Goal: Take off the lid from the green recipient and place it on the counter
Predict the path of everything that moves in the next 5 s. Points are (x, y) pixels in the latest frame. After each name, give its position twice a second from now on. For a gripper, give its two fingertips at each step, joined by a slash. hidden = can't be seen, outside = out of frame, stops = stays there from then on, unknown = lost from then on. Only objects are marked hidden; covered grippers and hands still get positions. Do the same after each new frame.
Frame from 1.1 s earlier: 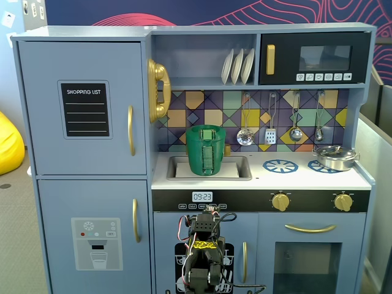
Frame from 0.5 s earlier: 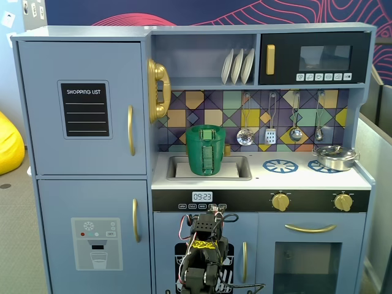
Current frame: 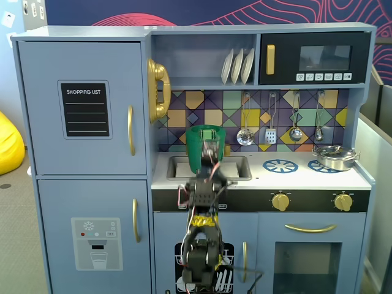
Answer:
green round lid: (206, 132) (206, 132) (206, 132) (206, 132) (206, 132) (207, 132) (206, 125) (232, 138) (258, 151) (284, 165) (283, 164)
black robot gripper: (212, 170)/(207, 170) (216, 147)/(202, 147) (215, 139)/(198, 139) (214, 134)/(199, 134) (214, 135)/(204, 135) (213, 135)/(204, 135) (212, 129)/(203, 129) (236, 141)/(227, 140) (260, 153)/(251, 151) (284, 165)/(274, 162) (275, 171)/(265, 168)

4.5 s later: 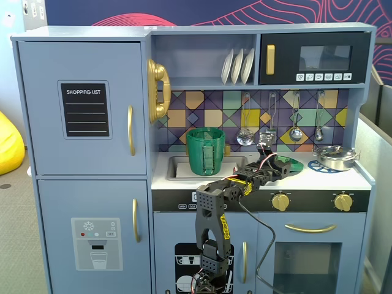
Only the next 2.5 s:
black robot gripper: (284, 165)/(274, 162) (275, 171)/(265, 168) (265, 177)/(256, 174) (253, 187)/(244, 185) (227, 216)/(222, 216) (212, 234)/(208, 234)

